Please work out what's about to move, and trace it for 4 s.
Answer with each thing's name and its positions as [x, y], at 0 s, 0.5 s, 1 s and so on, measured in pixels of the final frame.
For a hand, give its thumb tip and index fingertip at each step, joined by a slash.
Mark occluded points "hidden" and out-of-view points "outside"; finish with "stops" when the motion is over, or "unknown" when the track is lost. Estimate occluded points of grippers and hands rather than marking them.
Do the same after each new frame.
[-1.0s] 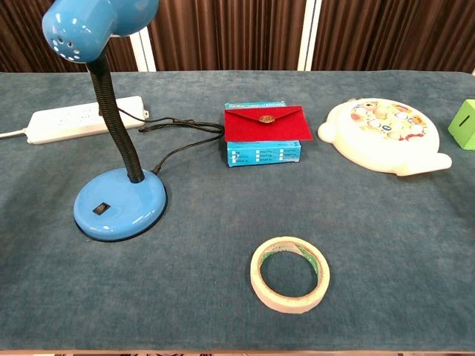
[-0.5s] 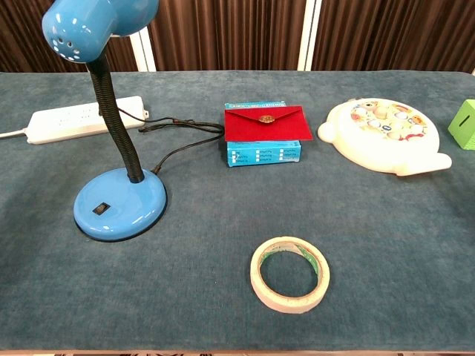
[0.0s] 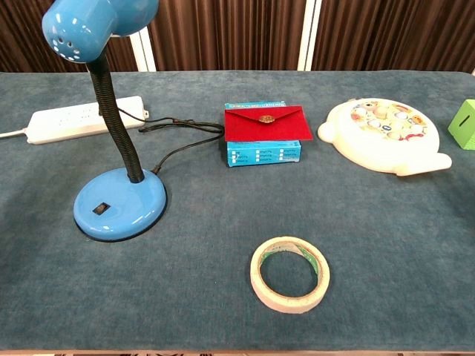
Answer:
left robot hand: outside outside [7, 205]/[25, 141] [37, 250]/[91, 205] [46, 251]/[100, 210] [52, 250]/[104, 208] [46, 235]/[94, 185] [31, 213]/[76, 151] outside

